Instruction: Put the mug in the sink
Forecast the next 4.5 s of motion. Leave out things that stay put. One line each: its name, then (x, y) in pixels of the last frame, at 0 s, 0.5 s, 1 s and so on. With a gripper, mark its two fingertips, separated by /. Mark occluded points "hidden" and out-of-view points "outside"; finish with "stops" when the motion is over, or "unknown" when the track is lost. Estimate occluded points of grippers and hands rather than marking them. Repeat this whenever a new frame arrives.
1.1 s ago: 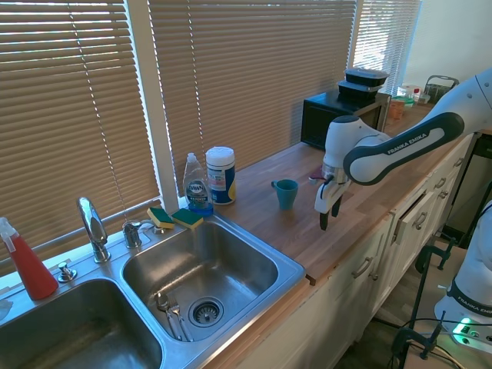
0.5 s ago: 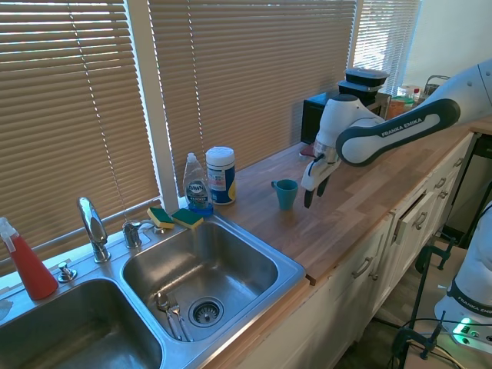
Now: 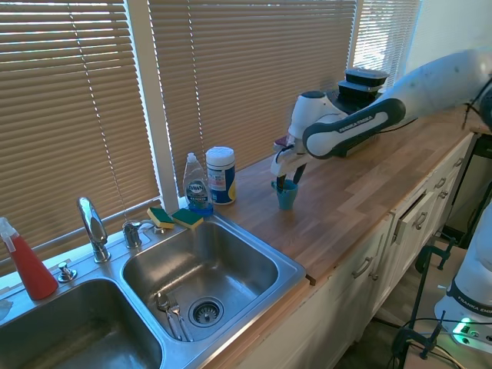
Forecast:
teal mug: (286, 194) (286, 194) (286, 194) (286, 195) (283, 192) (270, 193) (241, 213) (220, 242) (216, 265) (216, 274)
gripper: (295, 184)/(280, 193) (284, 197)/(269, 205) (283, 198)/(271, 205) (281, 203)/(275, 207) (279, 203)/(278, 203) (264, 200)/(264, 200) (228, 227)/(228, 227) (211, 258)/(210, 258) (209, 277)/(209, 277) (209, 283)/(208, 283)

